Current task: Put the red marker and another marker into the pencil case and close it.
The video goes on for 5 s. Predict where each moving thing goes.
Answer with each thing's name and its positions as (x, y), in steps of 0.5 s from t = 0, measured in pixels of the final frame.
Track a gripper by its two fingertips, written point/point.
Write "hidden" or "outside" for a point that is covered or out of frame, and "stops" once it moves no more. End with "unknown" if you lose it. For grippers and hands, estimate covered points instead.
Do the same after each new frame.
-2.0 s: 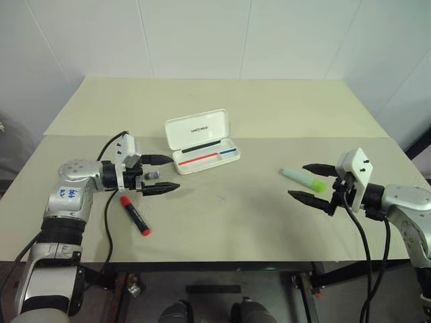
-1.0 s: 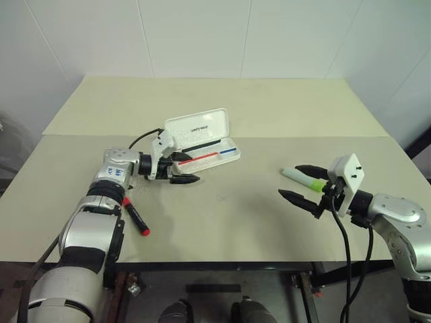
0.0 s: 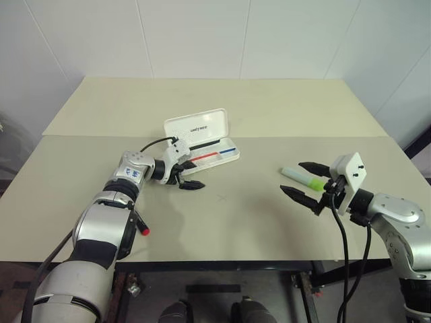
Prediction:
white pencil case: (202, 141) (202, 141) (201, 141) (199, 140) (201, 132) (224, 145) (240, 168) (257, 186) stops
red and black marker: (135, 215) (135, 215) (135, 215) (135, 215) (135, 215) (135, 215) (139, 213) (143, 210) stops
left gripper: (197, 166)/(205, 186) (195, 164)/(205, 182) (195, 162)/(204, 179) (195, 164)/(198, 171) (195, 158)/(197, 163) (206, 172)/(208, 179) (223, 196)/(224, 203) (236, 212)/(236, 218) (229, 198)/(237, 210) (223, 183)/(237, 203) (175, 181)/(201, 191)
right gripper: (298, 164)/(279, 186) (296, 162)/(278, 185) (293, 159)/(276, 182) (293, 159)/(276, 183) (294, 162)/(279, 186) (305, 171)/(298, 199) (308, 172)/(302, 202) (310, 174)/(304, 203) (309, 172)/(303, 201) (307, 170)/(302, 198) (300, 168)/(296, 196)

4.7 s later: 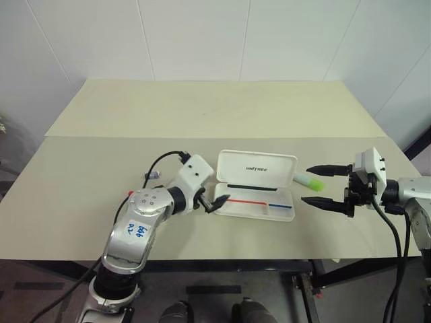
red and black marker: (143, 210) (144, 210) (145, 209) (143, 211) (151, 205) (179, 189) (225, 184) (246, 186) (261, 188) (258, 195) (254, 197)
left gripper: (213, 174)/(230, 195) (150, 185)/(181, 189) (104, 196)/(145, 186) (125, 196)/(144, 193) (151, 188)/(158, 190) (189, 174)/(196, 179) (240, 178)/(242, 188) (261, 181)/(262, 191) (275, 184)/(276, 194) (278, 183)/(280, 203) (272, 180)/(274, 207)
right gripper: (306, 170)/(300, 199) (296, 168)/(293, 195) (286, 166)/(284, 192) (284, 167)/(282, 193) (286, 167)/(284, 193) (293, 167)/(289, 194) (308, 174)/(301, 201) (321, 181)/(310, 208) (331, 185)/(317, 212) (333, 187)/(319, 213) (332, 181)/(316, 206)

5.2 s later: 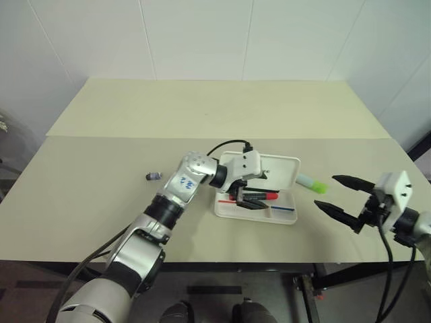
green highlighter marker: (303, 180) (303, 180) (306, 181) (305, 181) (308, 178) (312, 133) (284, 159) (256, 186) (240, 201) (242, 204) (240, 209)
left gripper: (267, 178)/(269, 207) (236, 176)/(238, 207) (199, 180)/(195, 213) (199, 176)/(195, 209) (201, 174)/(198, 207) (202, 176)/(198, 210) (194, 180)/(191, 214) (187, 185)/(185, 218) (182, 188)/(181, 221) (177, 188)/(176, 222) (170, 184)/(171, 217)
right gripper: (331, 176)/(314, 201) (315, 169)/(297, 186) (304, 169)/(291, 186) (306, 172)/(290, 184) (308, 174)/(298, 180) (314, 129)/(303, 138) (281, 154)/(277, 165) (248, 179)/(250, 193) (228, 194)/(236, 210) (233, 196)/(237, 213) (238, 194)/(240, 218)

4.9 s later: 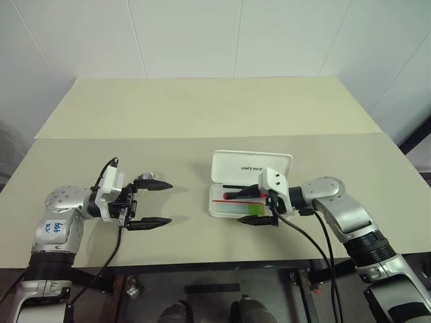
small purple-grey eraser: (147, 177) (147, 177) (147, 177) (147, 177) (149, 176) (152, 175) (157, 174) (162, 169) (172, 159) (205, 158) (251, 178)
left gripper: (173, 186)/(172, 220) (160, 174)/(164, 204) (146, 162)/(155, 189) (137, 157)/(148, 180) (139, 159)/(150, 181) (143, 161)/(154, 182) (154, 167)/(160, 179) (163, 164)/(167, 173) (175, 155)/(177, 163) (207, 154)/(209, 164) (252, 174)/(254, 184)
right gripper: (234, 195)/(236, 219) (255, 189)/(255, 214) (276, 182)/(273, 209) (292, 176)/(287, 205) (291, 176)/(285, 204) (290, 176)/(284, 203) (290, 176)/(284, 203) (295, 178)/(288, 204) (300, 180)/(294, 208) (305, 183)/(300, 211) (309, 185)/(305, 213)

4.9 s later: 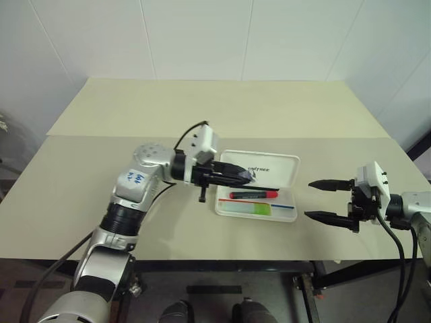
small purple-grey eraser: (248, 175) (265, 189) (278, 201) (284, 207) (286, 208) (287, 209) (283, 213) stops
left gripper: (249, 172)/(251, 181) (267, 185)/(269, 194) (280, 196)/(282, 205) (284, 201)/(287, 211) (287, 203)/(290, 212) (291, 199)/(293, 215) (293, 192)/(293, 224) (263, 156)/(266, 189) (211, 148)/(216, 178) (203, 150)/(207, 171) (207, 152)/(208, 164)
right gripper: (308, 184)/(304, 213) (312, 188)/(309, 216) (318, 193)/(315, 222) (323, 197)/(321, 227) (325, 198)/(322, 227) (325, 198)/(322, 227) (326, 196)/(321, 225) (322, 192)/(318, 221) (315, 188)/(311, 216) stops

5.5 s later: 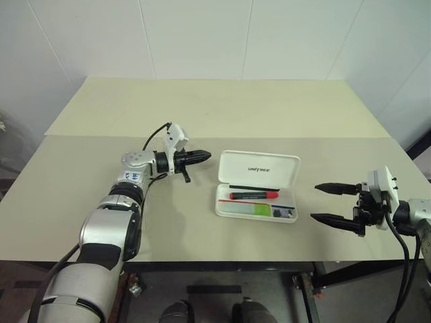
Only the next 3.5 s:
white pencil case: (257, 186) (257, 188) (259, 195) (259, 201) stops
left gripper: (211, 154)/(210, 157) (227, 153)/(225, 157) (237, 165)/(235, 168) (241, 183)/(239, 185) (239, 202)/(238, 205) (227, 188)/(226, 191) (215, 173)/(213, 176) (202, 170)/(201, 173)
right gripper: (314, 187)/(310, 215) (321, 180)/(318, 207) (337, 158)/(333, 185) (344, 149)/(340, 177) (341, 154)/(339, 184) (336, 156)/(335, 185) (330, 158)/(331, 186) (324, 161)/(325, 188)

